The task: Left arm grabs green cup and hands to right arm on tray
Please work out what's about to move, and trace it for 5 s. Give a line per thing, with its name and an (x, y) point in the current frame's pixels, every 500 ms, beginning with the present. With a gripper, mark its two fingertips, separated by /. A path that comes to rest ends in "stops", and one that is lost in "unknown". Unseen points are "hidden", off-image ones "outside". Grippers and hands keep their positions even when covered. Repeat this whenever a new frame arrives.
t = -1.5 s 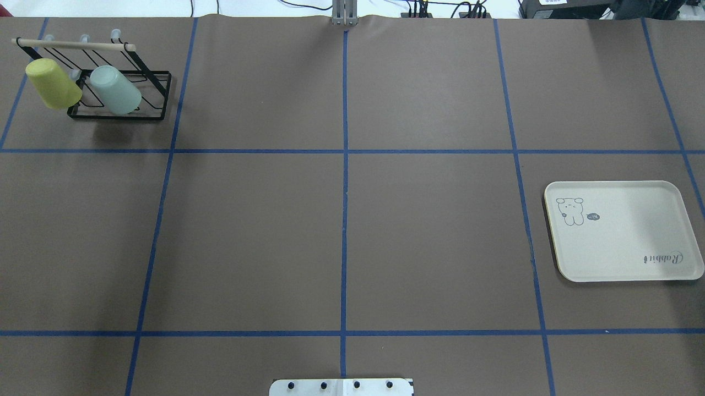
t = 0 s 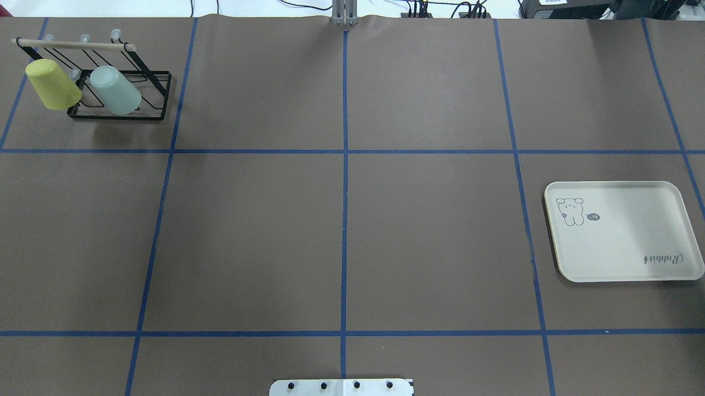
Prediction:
pale green cup: (116, 89) (116, 89) (116, 89) (118, 91) (115, 91) (114, 90) (113, 91) (111, 88) (102, 83) (63, 64) (81, 62)
robot's left gripper: outside (1, 56)/(37, 70) (61, 66)/(100, 78) (98, 70)/(135, 83) (102, 72)/(138, 85) (99, 73)/(135, 87) (97, 78)/(130, 92) (102, 80)/(128, 91) (92, 70)/(119, 80) (38, 47)/(70, 55) (64, 53)/(94, 53)
robot's right gripper: outside outside outside outside outside outside outside outside outside outside (669, 118)/(701, 99)

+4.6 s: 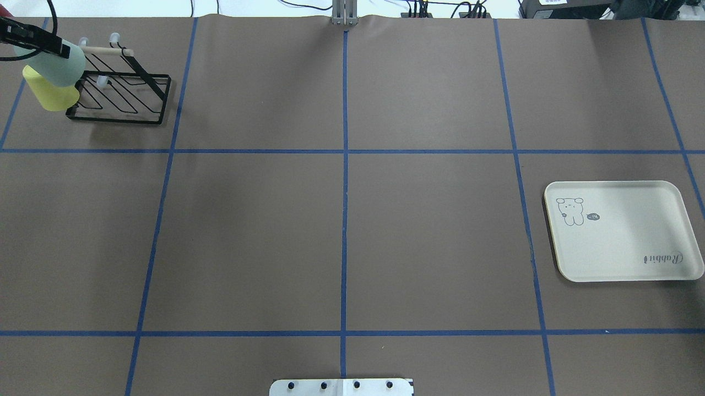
pale green cup: (55, 61) (89, 65) (134, 78) (172, 86) (207, 100) (266, 145) (276, 172) (289, 185) (294, 183) stops
robot's left gripper: (39, 47)/(70, 54) (74, 56)/(102, 55) (124, 76)/(149, 69) (169, 86)/(188, 72) (229, 111)/(242, 96) (259, 139)/(266, 124) (274, 170)/(275, 158) (287, 177)/(289, 165) (291, 176)/(294, 162) stops
robot's right gripper: outside (654, 115)/(686, 98) (589, 91)/(618, 88) (532, 82)/(550, 90) (462, 112)/(465, 122) (407, 148)/(404, 154) (386, 137)/(378, 148) (364, 146)/(356, 159) (354, 163)/(346, 175) (348, 169)/(341, 180) (346, 156)/(338, 170)

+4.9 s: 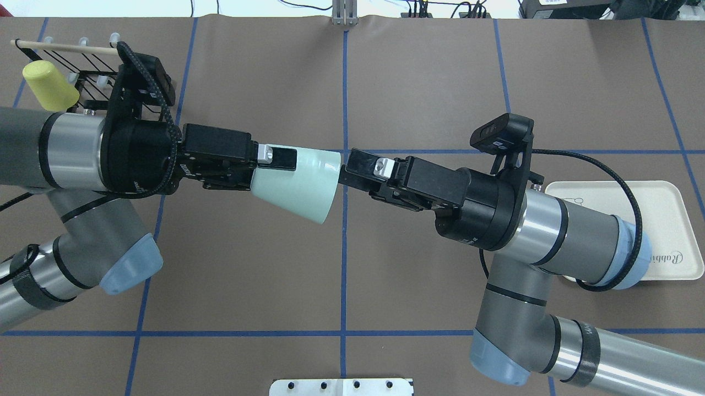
pale green cup: (296, 183) (305, 189) (311, 186) (317, 183) (326, 178) (350, 155) (378, 118) (428, 92) (492, 87) (563, 115) (607, 138)
robot's left gripper: (293, 178)/(296, 163) (301, 183)/(305, 168) (309, 185)/(313, 169) (310, 186)/(315, 168) (300, 169)/(306, 143) (288, 149)/(293, 118) (269, 131)/(278, 98) (236, 108)/(261, 81) (190, 98)/(228, 85) (112, 88)/(155, 93) outside/(43, 99)
robot's right gripper: (346, 158)/(338, 171) (342, 161)/(335, 175) (335, 166)/(330, 178) (324, 171)/(324, 173) (330, 170)/(329, 171) (355, 146)/(355, 147) (374, 108)/(375, 109) (425, 78)/(426, 79) (480, 74)/(481, 75) (547, 110)/(549, 110) (610, 151)/(613, 150)

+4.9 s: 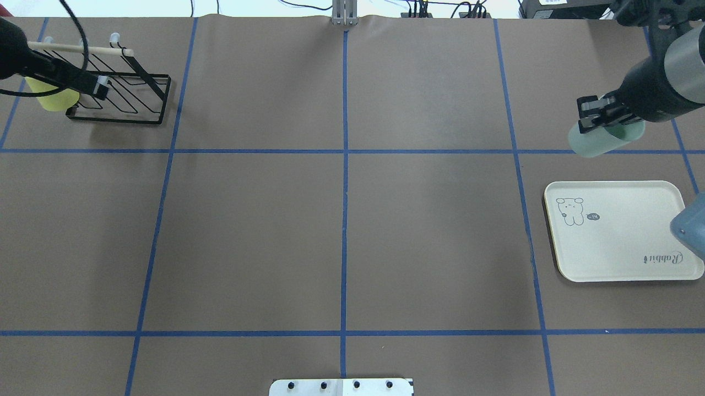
pale green cup: (606, 134) (614, 161) (621, 188) (624, 211) (612, 223) stops
robot's left gripper: (13, 79)/(56, 99) outside outside outside outside outside outside outside outside outside outside
robot's right gripper: (604, 146)/(607, 145) (633, 174)/(635, 174) (630, 194)/(632, 193) (606, 216)/(607, 216) (589, 229)/(602, 226) (604, 207)/(644, 200) (665, 169)/outside outside outside stops

